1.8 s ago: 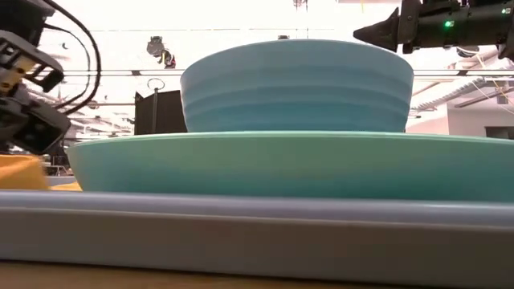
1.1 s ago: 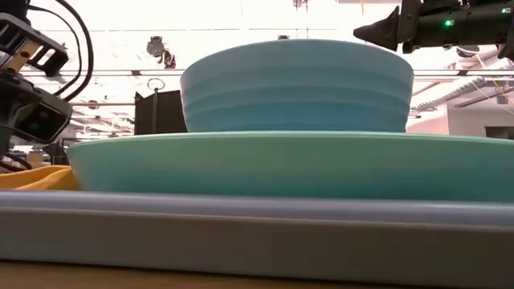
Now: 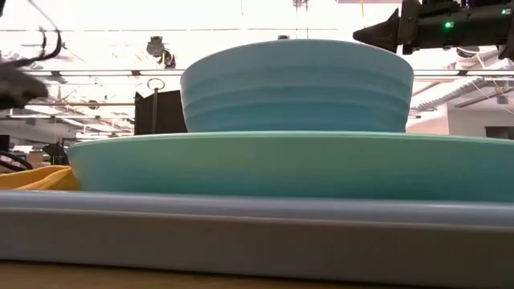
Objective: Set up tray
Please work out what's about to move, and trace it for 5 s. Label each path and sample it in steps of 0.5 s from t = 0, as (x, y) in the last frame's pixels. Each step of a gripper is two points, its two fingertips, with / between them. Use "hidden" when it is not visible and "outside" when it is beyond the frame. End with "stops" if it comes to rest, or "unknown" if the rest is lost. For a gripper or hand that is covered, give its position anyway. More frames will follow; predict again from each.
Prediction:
orange cloth napkin: (39, 180) (39, 180) (39, 180) (39, 180) (39, 180) (39, 180) (40, 179) (43, 178) (37, 178) (32, 179) (26, 179)
pink and white utensil: hidden hidden hidden hidden hidden (44, 140) hidden hidden hidden hidden (45, 176)
robot's left gripper: outside outside outside outside outside (53, 112)/(54, 112) (102, 151)/(103, 150) (84, 180)/(85, 179) (45, 187)/(47, 187) (51, 179)/(53, 179) (51, 177)/(53, 177)

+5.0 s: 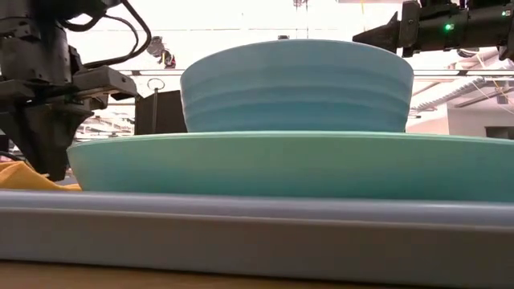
robot's left gripper: (51, 177)/(53, 177) (57, 178)/(66, 176) (79, 149)/(95, 143) (86, 109)/(99, 107) (109, 147)/(121, 147) (108, 171)/(119, 172) (113, 172)/(123, 172) (113, 177)/(124, 177) (108, 189)/(119, 190) (111, 190)/(112, 190) (141, 158)/(142, 158)

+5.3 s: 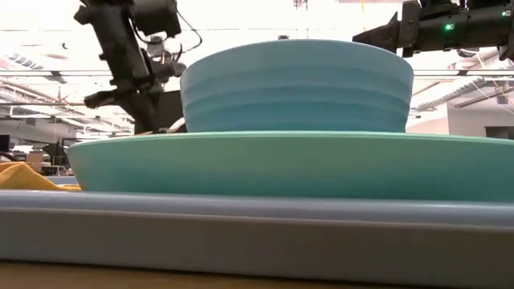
orange cloth napkin: (26, 179) (26, 179) (26, 179) (26, 179) (26, 180) (28, 184) (32, 186) (36, 188) (44, 189) (53, 189) (53, 189)
orange and white utensil: (159, 132) (116, 118) (70, 152) (49, 170) (48, 172) hidden hidden hidden hidden hidden hidden
robot's left gripper: (155, 134)/(156, 133) (149, 103)/(150, 102) (106, 160)/(108, 159) (79, 170)/(80, 169) (94, 171)/(96, 170) (92, 193)/(93, 193) (76, 191)/(78, 191) (64, 193)/(66, 192) (54, 194)/(69, 191) (114, 146)/(132, 136) (218, 129)/(227, 120)

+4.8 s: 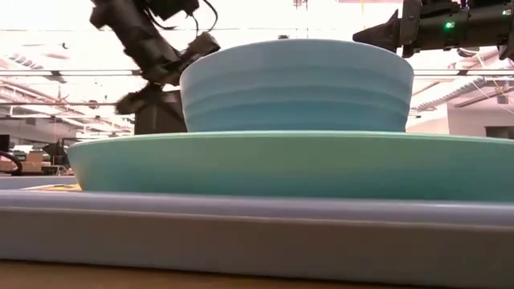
pale yellow utensil: hidden hidden hidden hidden hidden hidden hidden hidden (142, 61) (59, 126) (41, 154)
robot's left gripper: (194, 125)/(206, 116) (220, 142)/(228, 134) (226, 162)/(236, 159) (239, 169)/(249, 167) (236, 187)/(247, 186) (230, 188)/(237, 187) (235, 169)/(241, 168) (212, 101)/(219, 100) (131, 60)/(144, 56) (59, 133)/(78, 127) (42, 170)/(61, 164)

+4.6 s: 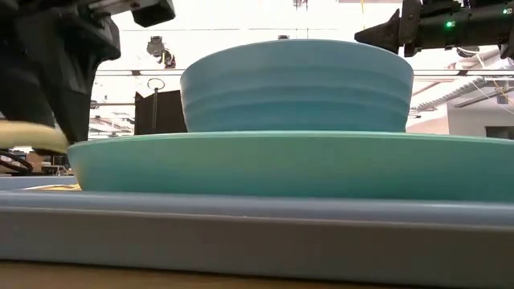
orange cloth napkin: (53, 189) (53, 189) (53, 189) (53, 189) (53, 189) hidden hidden (82, 185) stops
pale yellow utensil: (42, 139) (41, 158) (39, 177) (39, 189) (39, 190) (41, 188) (44, 187) (48, 186) stops
mint green plate: (294, 166) (294, 166) (294, 166) (294, 166) (294, 166) (296, 166) (300, 167) (304, 167) stops
blue ribbed bowl: (297, 93) (297, 93) (297, 93) (297, 93) (297, 93) (299, 93) (303, 94) (307, 94) stops
robot's left gripper: (52, 145)/(71, 139) (35, 171)/(54, 166) (30, 173)/(50, 168) (25, 202)/(45, 196) (29, 202)/(49, 197) outside/(68, 172) (133, 20)/outside (105, 57)/(111, 35) (101, 109)/(102, 90) (114, 88)/(106, 70) (124, 94)/(115, 78)
robot's right gripper: (361, 35)/(362, 37) (361, 35)/(362, 37) (360, 36)/(362, 38) (360, 36)/(362, 38) (360, 36)/(362, 38) (360, 36)/(362, 38) (363, 33)/(364, 35) (403, 20)/(403, 25) outside (425, 10)/(418, 18) (426, 16)/(419, 23)

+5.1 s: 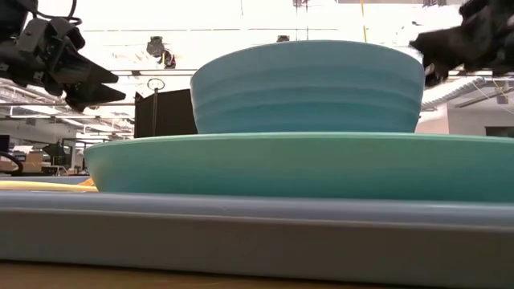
robot's right gripper: (422, 25)/(415, 31) (418, 40)/(412, 46) (416, 52)/(410, 58) stops

